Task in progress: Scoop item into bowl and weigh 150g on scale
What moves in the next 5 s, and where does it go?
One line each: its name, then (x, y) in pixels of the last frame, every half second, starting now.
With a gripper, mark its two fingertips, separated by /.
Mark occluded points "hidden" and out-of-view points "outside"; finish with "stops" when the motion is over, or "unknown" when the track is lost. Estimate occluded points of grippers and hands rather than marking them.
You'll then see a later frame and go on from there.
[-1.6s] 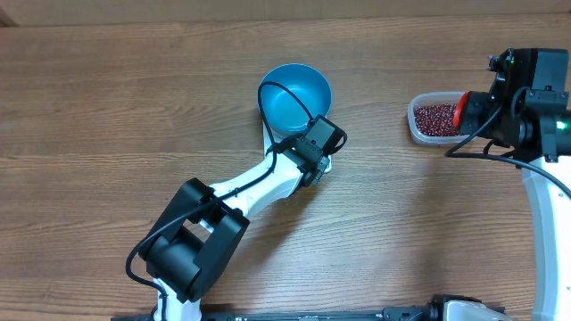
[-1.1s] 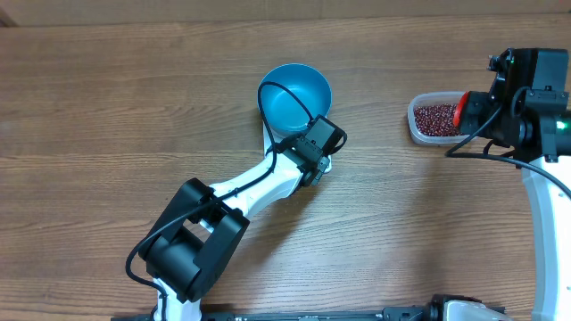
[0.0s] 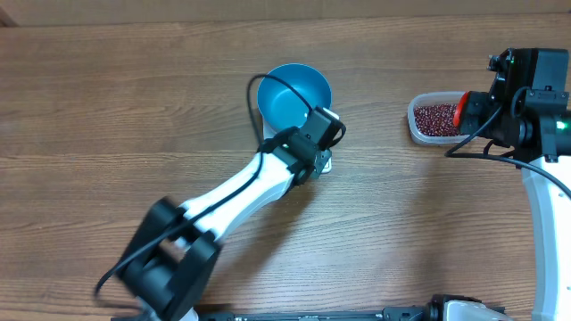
robot's left gripper: (305, 143)/(308, 144) (280, 128)/(321, 150) (280, 128)/(321, 150) (280, 128)/(320, 150) (280, 128)/(320, 150) (276, 135)/(317, 156) (269, 142)/(314, 159) (244, 156)/(293, 172) (245, 159)/(293, 174) stops

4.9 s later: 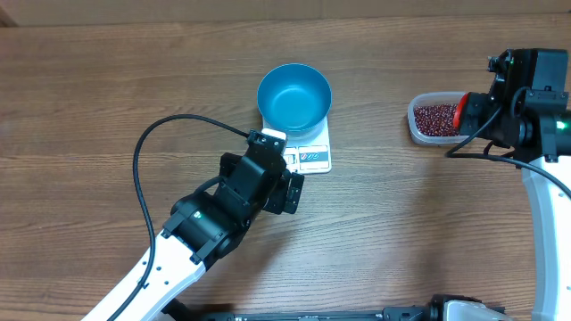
robot's left gripper: (248, 162)/(295, 175) (251, 164)/(296, 178) (251, 165)/(296, 178) (256, 151)/(303, 164) (245, 136)/(294, 144) (248, 142)/(296, 152) (265, 147)/(308, 168) (263, 147)/(308, 167) (260, 145)/(305, 163) (256, 144)/(302, 160) (256, 144)/(302, 159)

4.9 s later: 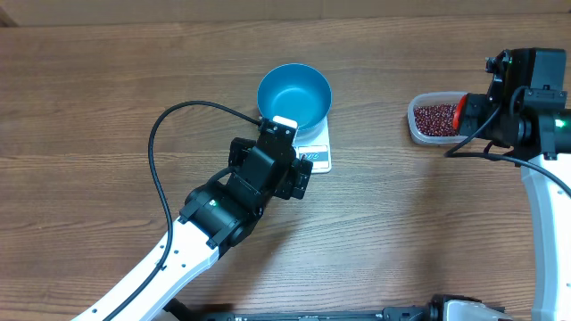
red measuring scoop: (466, 112) hidden (461, 123) (458, 123) (452, 122) (448, 121) stops
robot's right gripper: (472, 115)/(472, 115) (466, 111)/(466, 111) (460, 116)/(460, 116) (458, 119)/(458, 119) (445, 121)/(445, 121) (448, 121)/(448, 121) (444, 119)/(444, 119) (452, 121)/(452, 121) (455, 124)/(455, 124) (463, 127)/(463, 127) (462, 127)/(462, 127)

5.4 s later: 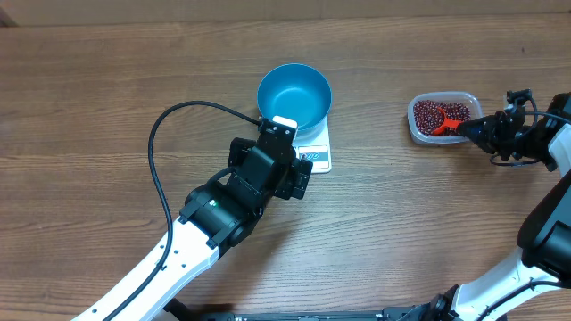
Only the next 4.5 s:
red measuring scoop: (444, 120) (444, 120) (448, 120) (447, 119) (447, 111) (448, 101) (449, 96) (422, 96) (389, 98) (364, 90)
robot's right gripper: (459, 129)/(459, 129) (458, 127)/(458, 127) (470, 129)/(470, 129) (468, 127)/(468, 127) (468, 122)/(468, 122) (471, 113)/(471, 113) (472, 109)/(472, 109) (443, 107)/(443, 107) (411, 106)/(411, 106) (393, 94)/(393, 94)

